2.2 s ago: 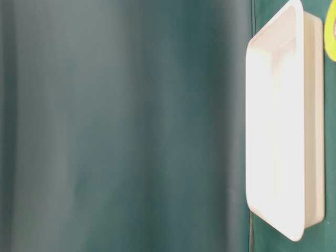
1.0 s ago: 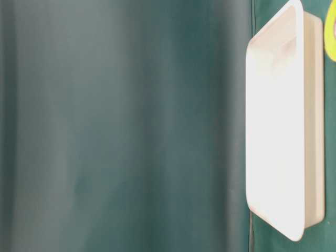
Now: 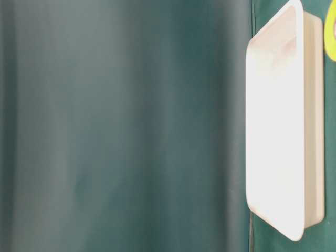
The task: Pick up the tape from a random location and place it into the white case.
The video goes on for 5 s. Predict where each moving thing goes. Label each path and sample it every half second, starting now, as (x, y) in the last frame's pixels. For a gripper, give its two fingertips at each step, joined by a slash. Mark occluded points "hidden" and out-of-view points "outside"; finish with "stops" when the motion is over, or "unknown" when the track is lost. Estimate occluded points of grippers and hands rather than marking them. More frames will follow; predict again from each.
robot's left gripper: outside (70, 202)/(44, 229) (66, 87)/(38, 76) (82, 24)/outside (119, 15)/outside (158, 20)/outside (158, 21)/outside (156, 18)/outside (190, 18)/outside (256, 12)/outside (302, 19)/outside

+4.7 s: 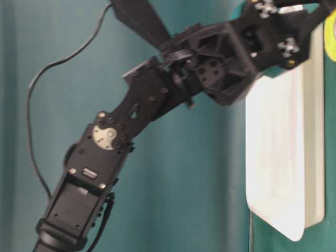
yellow tape roll: (335, 29) (335, 29) (335, 29) (335, 29) (335, 29) (327, 21) (264, 17) (201, 13) (169, 13) (157, 15) (145, 18)
robot's left gripper: (282, 13)/outside (313, 25)/outside (329, 24)/outside outside outside (315, 2)/outside (225, 2)/outside (165, 1)/outside (138, 4)/outside (122, 7)/outside (123, 8)/(122, 1)

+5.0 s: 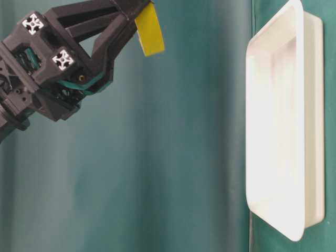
yellow tape roll: (145, 18) (144, 25) (143, 32) (140, 59) (137, 92) (135, 125) (132, 139) (133, 139) (133, 139) (157, 135) (204, 130)
robot's left gripper: (123, 8)/(122, 0) (123, 8)/(123, 1) (126, 18)/(125, 12) (127, 78)/(126, 77) (115, 126)/(112, 126) (118, 125)/(116, 124) (119, 134)/(118, 130) (119, 133)/(118, 129) (119, 133)/(118, 129) (133, 129)/(133, 125) (214, 120)/(216, 115)

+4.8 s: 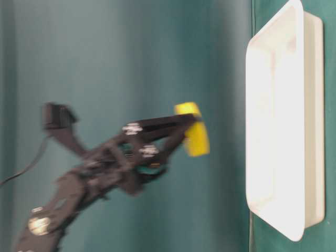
yellow tape roll: (192, 129) (221, 130) (250, 131) (279, 132) (282, 133) stops
robot's left gripper: (180, 122)/(181, 118) (243, 121)/(246, 117) (267, 123)/(272, 119) (267, 123)/(272, 118) (260, 129)/(280, 111) (201, 129)/(212, 111) (188, 132)/(196, 116) (199, 122)/(213, 113) (155, 170)/(158, 173) outside outside

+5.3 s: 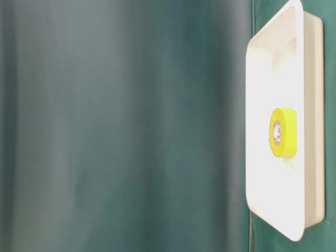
robot's right gripper: outside outside outside outside outside outside/(177, 27) outside/(188, 75) outside/(247, 64) outside/(290, 44) outside/(291, 41) outside/(291, 41)

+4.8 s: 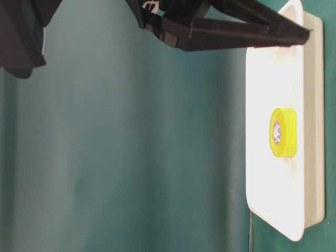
teal tape roll: hidden hidden hidden hidden hidden hidden hidden hidden hidden (304, 40) (209, 35)
robot's right gripper: outside/(291, 41) outside/(291, 41) outside/(290, 45) outside outside outside outside outside outside (324, 7)/(299, 33) (160, 3)/(154, 27)

